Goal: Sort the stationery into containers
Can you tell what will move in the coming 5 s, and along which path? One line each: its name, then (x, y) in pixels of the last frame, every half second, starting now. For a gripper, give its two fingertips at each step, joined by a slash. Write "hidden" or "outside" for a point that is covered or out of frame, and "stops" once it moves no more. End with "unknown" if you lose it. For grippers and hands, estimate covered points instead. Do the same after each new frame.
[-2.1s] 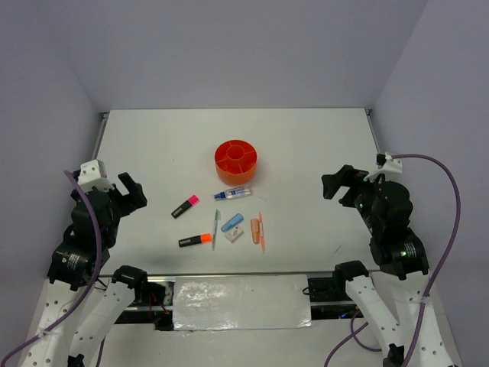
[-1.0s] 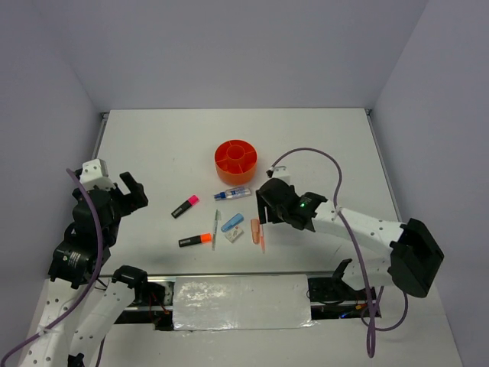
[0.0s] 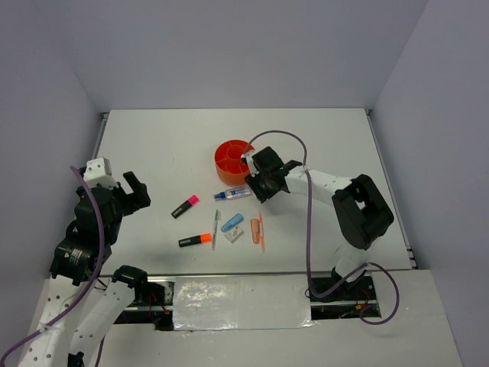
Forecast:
robot's left gripper: (115, 193)/(144, 185) (117, 192)/(146, 184) (117, 192)/(146, 184) (118, 191)/(147, 184) (118, 191)/(147, 184) (118, 191)/(147, 184) (163, 187)/(188, 184) (257, 210)/(279, 215) (263, 219)/(284, 222) (258, 226)/(278, 227) (256, 228)/(276, 229)
robot's right gripper: (259, 198)/(266, 192) (260, 202)/(266, 196) (257, 200)/(262, 196) (257, 201)/(263, 196) (259, 201)/(263, 197) (268, 203)/(268, 203) (292, 180)/(292, 180) (342, 179)/(342, 179) (341, 181)/(341, 181) (339, 182)/(339, 182) (337, 182)/(337, 182)

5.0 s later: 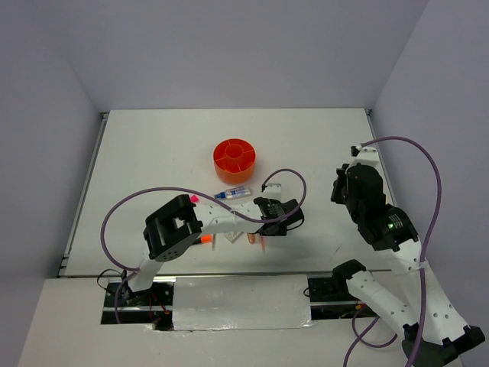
orange pen: (261, 232) (261, 232) (262, 234) (263, 233) (263, 222) (258, 223) (258, 225) (256, 226) stops
clear pen cap: hidden hidden hidden hidden (300, 175) (281, 187) (271, 194) (265, 193) (264, 191) (262, 192) (261, 193)
robot's left gripper: (256, 228)/(276, 229) (254, 231)/(271, 231) (264, 232)/(266, 232) (261, 233)/(263, 233) (261, 226)/(263, 227) (256, 222)/(258, 223) (257, 226)/(258, 227) stops
robot's right gripper: (337, 182)/(337, 182) (336, 183)/(336, 183) (336, 183)/(336, 183) (334, 183)/(334, 183) (296, 175)/(296, 175) (281, 186)/(281, 186) (272, 193)/(272, 193) (264, 192)/(264, 192) (264, 190)/(264, 190) (263, 191)/(263, 191) (261, 193)/(261, 193)

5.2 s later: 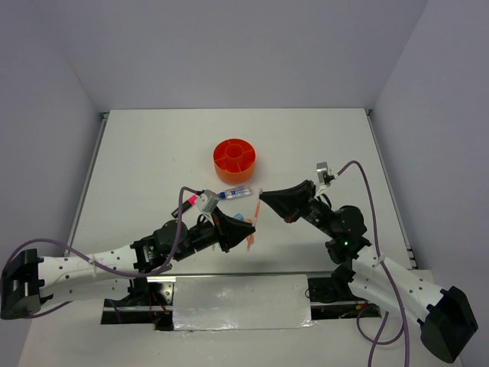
orange pen: (254, 226) (254, 226) (254, 225) (255, 223) (254, 222) (257, 219) (259, 215) (260, 212) (261, 211) (261, 211) (264, 218)
robot's left gripper: (253, 226)/(254, 227) (253, 226)/(254, 227) (252, 224)/(254, 225) (254, 223)/(255, 225) (254, 222)/(255, 223) (255, 219)/(257, 220) (258, 217)/(260, 219) (259, 214)/(260, 215) (261, 212)/(266, 217) (264, 212)/(266, 215) (267, 221)/(269, 223)

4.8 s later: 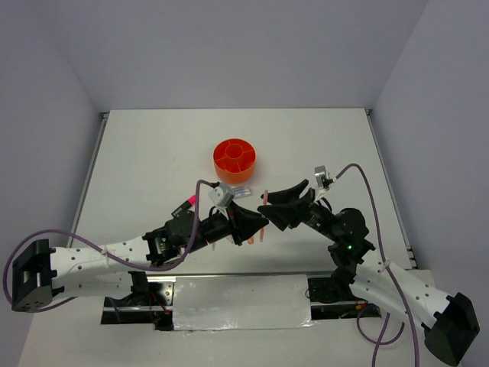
orange pen: (264, 216) (266, 221) (264, 222) (256, 220) (250, 225) (241, 220) (236, 221) (237, 215) (241, 208) (240, 205) (239, 204)
clear pen cap: (266, 196) hidden hidden hidden hidden hidden hidden hidden hidden (236, 187) (236, 186)
robot's left gripper: (266, 217)/(268, 220) (267, 223)/(269, 226) (265, 224)/(267, 226) (256, 221)/(258, 224) (249, 227)/(251, 229) (241, 219)/(243, 221) (237, 219)/(238, 221) (236, 214)/(238, 217) (244, 210)/(245, 212) (242, 201)/(243, 204) (240, 204)/(241, 206)
robot's right gripper: (258, 205)/(262, 195) (257, 193)/(262, 185) (258, 193)/(258, 192) (254, 196)/(254, 195) (247, 203)/(248, 202) (242, 197)/(243, 197) (234, 196)/(235, 196) (233, 191)/(234, 190) (226, 192)/(229, 188) (226, 198)/(232, 190) (233, 195)/(233, 195)

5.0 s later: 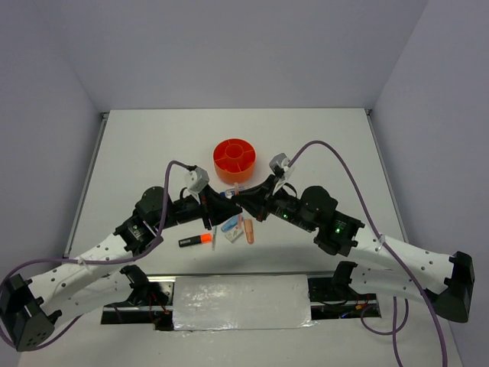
orange pen: (238, 206) (244, 171) (232, 132) (232, 136) (232, 142) (233, 149) stops
clear pen cap: (236, 187) (244, 154) (231, 115) (231, 119) (231, 126) (231, 136) stops
small blue case: (232, 222) (232, 222) (232, 222) (232, 222) (232, 222) (232, 222) (232, 222) (232, 222) hidden hidden (244, 213)
robot's left gripper: (240, 204)/(241, 207) (201, 183)/(225, 188) (170, 205)/(196, 207) (173, 209)/(198, 211) (176, 210)/(200, 213) (184, 216)/(208, 219) (200, 215)/(220, 218) (207, 222)/(222, 225) (209, 228)/(221, 230) (214, 228)/(219, 229) (215, 229)/(217, 229)
robot's right gripper: (233, 195)/(233, 195) (240, 160)/(241, 160) (227, 121)/(227, 121) (228, 126)/(228, 126) (230, 136)/(232, 134) (234, 155)/(242, 151) (264, 158)/(274, 154) (273, 188)/(283, 185) (270, 192)/(280, 189) stops

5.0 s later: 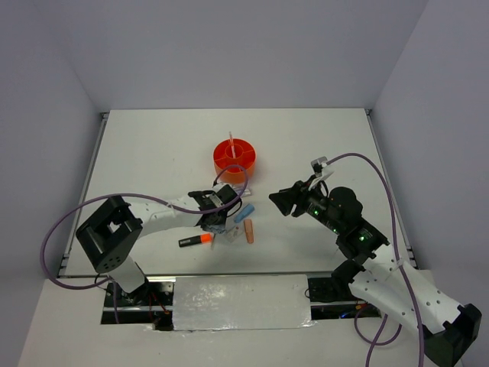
green and white pen: (215, 229) (211, 197) (179, 198) (175, 207) stops
robot's left gripper: (214, 229)/(217, 229) (208, 195)/(211, 195) (177, 198)/(180, 198) (174, 208)/(177, 208) stops
robot's right gripper: (270, 194)/(279, 191) (251, 208)/(261, 205) (228, 206)/(240, 204) (224, 205)/(236, 206) (225, 206)/(237, 207) (226, 209)/(238, 210) (225, 213)/(237, 215) (228, 215)/(240, 217) (229, 216)/(238, 217) (232, 215)/(234, 216) (223, 214)/(227, 214)

